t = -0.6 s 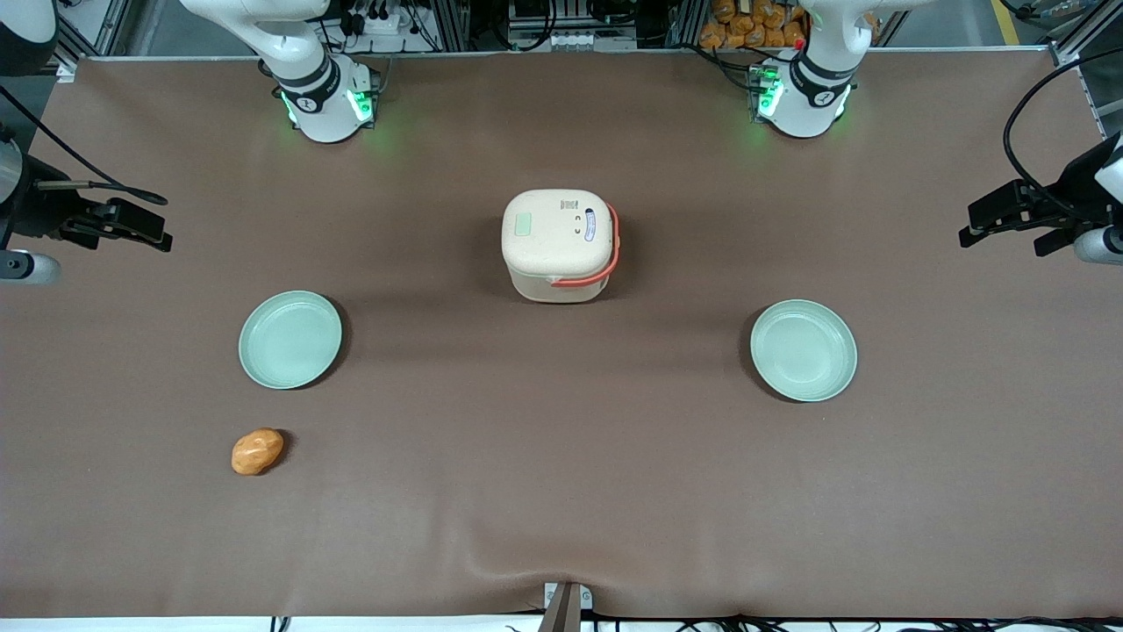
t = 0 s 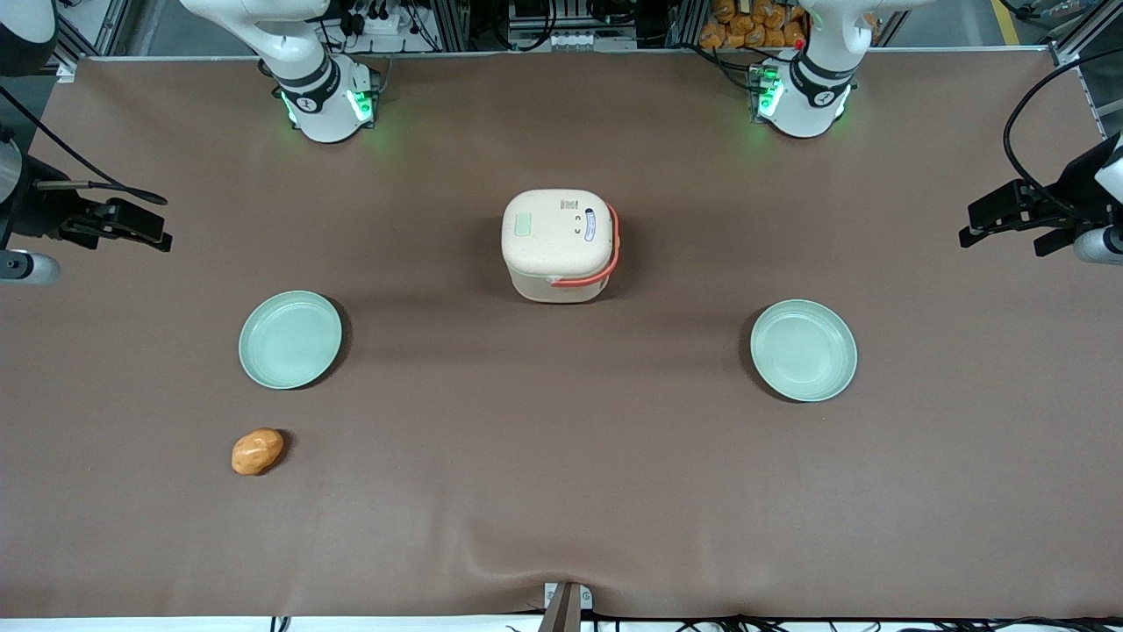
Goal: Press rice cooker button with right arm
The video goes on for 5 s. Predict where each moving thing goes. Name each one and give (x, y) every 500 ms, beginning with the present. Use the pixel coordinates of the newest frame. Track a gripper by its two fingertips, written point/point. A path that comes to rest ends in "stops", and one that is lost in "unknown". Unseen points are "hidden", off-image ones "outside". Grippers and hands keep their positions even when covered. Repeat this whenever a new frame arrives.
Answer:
gripper: (99, 242)/(166, 244) (100, 236)/(167, 239) (101, 227)/(168, 229) (100, 222)/(168, 224) (95, 222)/(164, 224) (96, 217)/(168, 219) (208, 218)/(272, 207) (382, 193)/(394, 190) (470, 199)/(471, 199) (514, 201)/(515, 201) (519, 218)/(519, 218)

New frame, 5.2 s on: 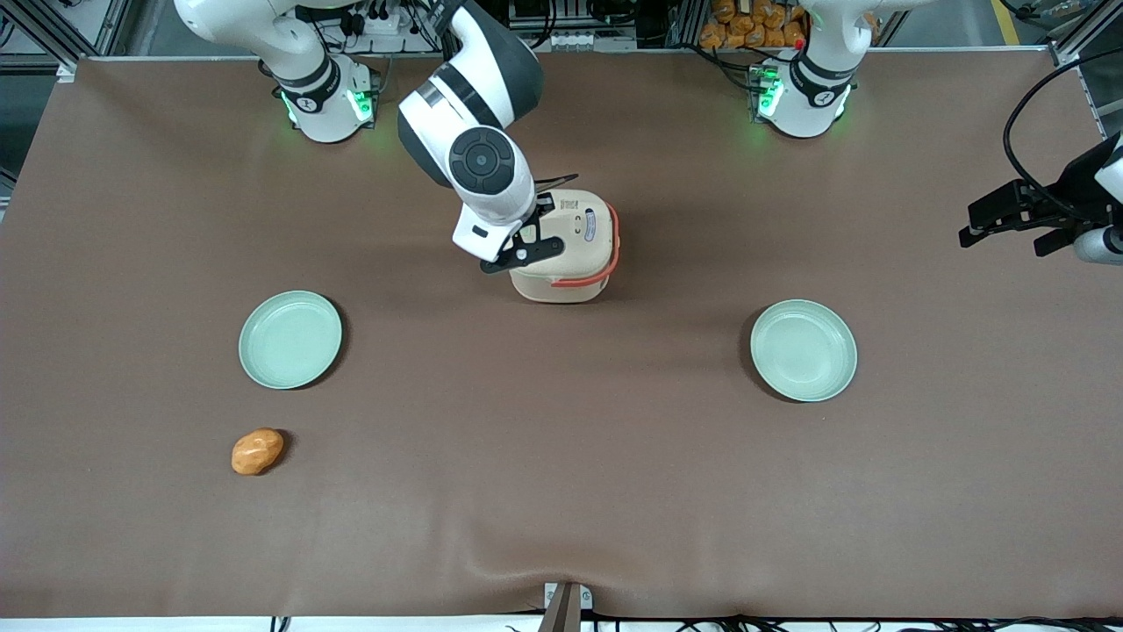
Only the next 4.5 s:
cream rice cooker lid: (558, 230) (558, 230) (558, 230) (558, 230) (565, 217) (590, 205) (604, 202) stops
gripper: (520, 222)/(520, 222) (521, 226)/(521, 226) (521, 228)/(522, 227) (522, 228)/(522, 228) (503, 232)/(511, 230) (437, 246)/(488, 237) (281, 261)/(344, 261) (158, 244)/(225, 249) (102, 240)/(172, 246) (87, 224)/(157, 229)

